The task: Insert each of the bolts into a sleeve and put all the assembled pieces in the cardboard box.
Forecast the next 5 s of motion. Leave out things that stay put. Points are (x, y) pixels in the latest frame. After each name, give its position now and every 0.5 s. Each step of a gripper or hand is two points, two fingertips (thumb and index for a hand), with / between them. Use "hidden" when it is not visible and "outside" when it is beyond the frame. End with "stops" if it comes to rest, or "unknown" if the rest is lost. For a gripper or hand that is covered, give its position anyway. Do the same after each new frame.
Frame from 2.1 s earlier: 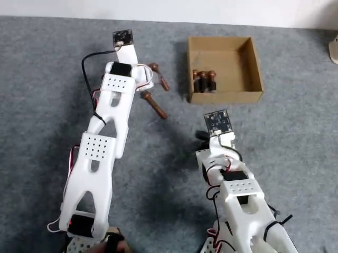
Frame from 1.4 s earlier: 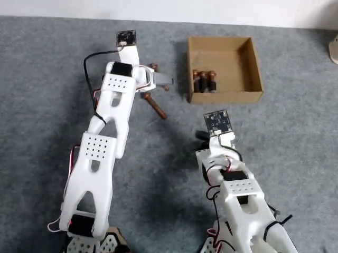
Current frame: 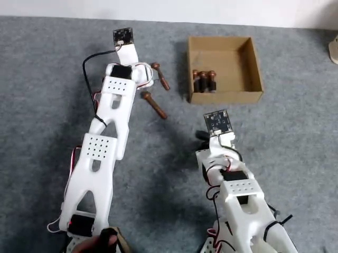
copper bolt: (154, 105) (154, 105) (154, 105) (154, 105) (154, 105) (154, 105) (154, 105) (156, 111) stops
left gripper: (132, 82)/(158, 76) (132, 82)/(165, 77) (133, 81)/(172, 77) (133, 81)/(176, 77) (134, 81)/(168, 80) (136, 82)/(160, 82) (141, 84)/(157, 85) (131, 92)/(144, 92) (130, 92)/(140, 91) (133, 91)/(140, 89) (138, 95)/(145, 91)
hand on the left: (114, 239)/(119, 251) (112, 238)/(114, 251) (109, 238)/(109, 251) (108, 238)/(106, 251) outside outside outside outside outside outside outside

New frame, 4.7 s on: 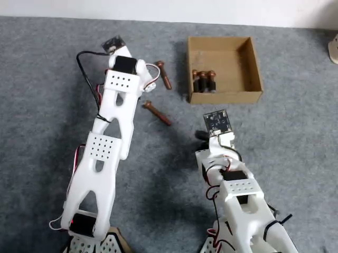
left gripper: (134, 92)/(142, 89) (140, 96)/(148, 92) (134, 110)/(151, 102) (143, 115)/(159, 112) (146, 118)/(159, 110) (145, 112)/(159, 110) (148, 115)/(160, 109) (148, 116)/(160, 108) (148, 114)/(160, 108) (148, 113)/(161, 108) (147, 116)/(163, 108)

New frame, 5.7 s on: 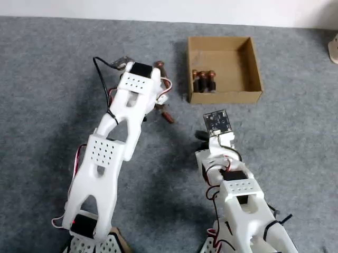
copper bolt: (164, 112) (162, 113) (151, 113) (140, 112) (143, 123) (145, 130) (146, 118) (148, 109) (154, 114) (161, 118) (165, 120)
left gripper: (145, 120)/(167, 107) (146, 118)/(163, 108) (145, 112)/(151, 109) (135, 109)/(141, 107) (138, 116)/(144, 115) (140, 120)/(148, 118) (140, 108)/(149, 107) (141, 99)/(151, 99) (147, 104)/(158, 103) (154, 109)/(164, 107) (158, 111)/(168, 109)
right gripper: (212, 147)/(203, 148) (212, 147)/(203, 148) (212, 147)/(203, 148) (213, 147)/(204, 149) (214, 152)/(205, 154) (211, 154)/(202, 156) (195, 143)/(185, 147) (183, 135)/(171, 140) stops

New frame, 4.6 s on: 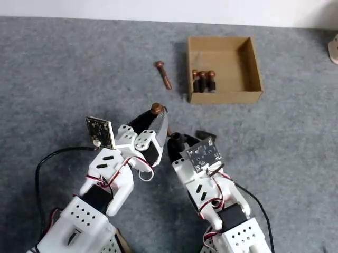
copper bolt: (162, 119) (166, 121) (170, 124) (179, 135) (202, 133) (222, 117) (224, 101) (221, 85) hidden hidden (220, 81)
black sleeve: (178, 142) (178, 142) (179, 143) (184, 143) (202, 136) (222, 120) hidden hidden hidden hidden (220, 80)
left gripper: (155, 110)/(165, 108) (158, 111)/(169, 110) (163, 115)/(174, 114) (167, 128)/(184, 132) (156, 131)/(203, 150) (138, 121)/(189, 138) (134, 118)/(186, 135) (134, 117)/(186, 135) (134, 116)/(186, 134) (128, 114)/(180, 130) (99, 116)/(153, 122)
right gripper: (183, 135)/(171, 140) (183, 135)/(171, 141) (184, 135)/(172, 141) (189, 135)/(178, 140) (208, 129)/(195, 134) (227, 116)/(216, 118) (229, 101)/(218, 102) (227, 85)/(216, 86) (222, 75)/(208, 76) (205, 73)/(187, 76) (181, 75)/(163, 81)

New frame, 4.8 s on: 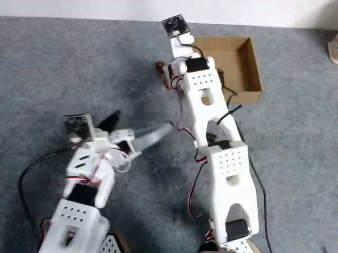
copper bolt: (164, 75) (164, 75) (164, 75) hidden hidden (164, 96) (154, 121) (143, 147) (141, 152) stops
left gripper: (119, 111)/(172, 123) (69, 124)/(125, 119) (69, 125)/(125, 119) (69, 125)/(125, 119) (69, 125)/(125, 119) (69, 125)/(125, 119) (69, 125)/(125, 119) (69, 125)/(125, 119) (72, 129)/(126, 123) (83, 150)/(137, 135) (95, 164)/(152, 147)
right gripper: (187, 75)/(167, 80) (173, 75)/(157, 81) (172, 74)/(160, 79) (181, 80)/(170, 79) (177, 84)/(166, 84) (172, 90)/(162, 90) (163, 100)/(152, 101) (154, 111)/(143, 113) (181, 116)/(170, 121) (203, 120)/(192, 127) (212, 124)/(206, 137)
hand on the right: outside (170, 242)/(183, 239) (183, 250)/(197, 247) outside outside outside outside outside outside outside outside

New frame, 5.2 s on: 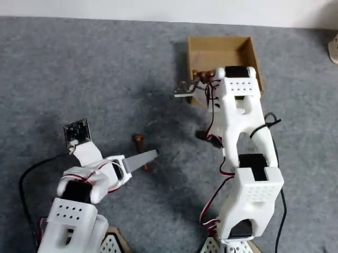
left gripper: (99, 169)/(157, 152) (97, 169)/(141, 148) (95, 169)/(124, 144) stops
right gripper: (215, 126)/(211, 141) (212, 128)/(208, 147) (209, 129)/(204, 153) (209, 129)/(205, 152) (208, 129)/(205, 150) (207, 128)/(205, 147) (210, 128)/(207, 144) (214, 128)/(211, 141) (212, 129)/(204, 141) (210, 130)/(203, 142) (209, 130)/(202, 142)

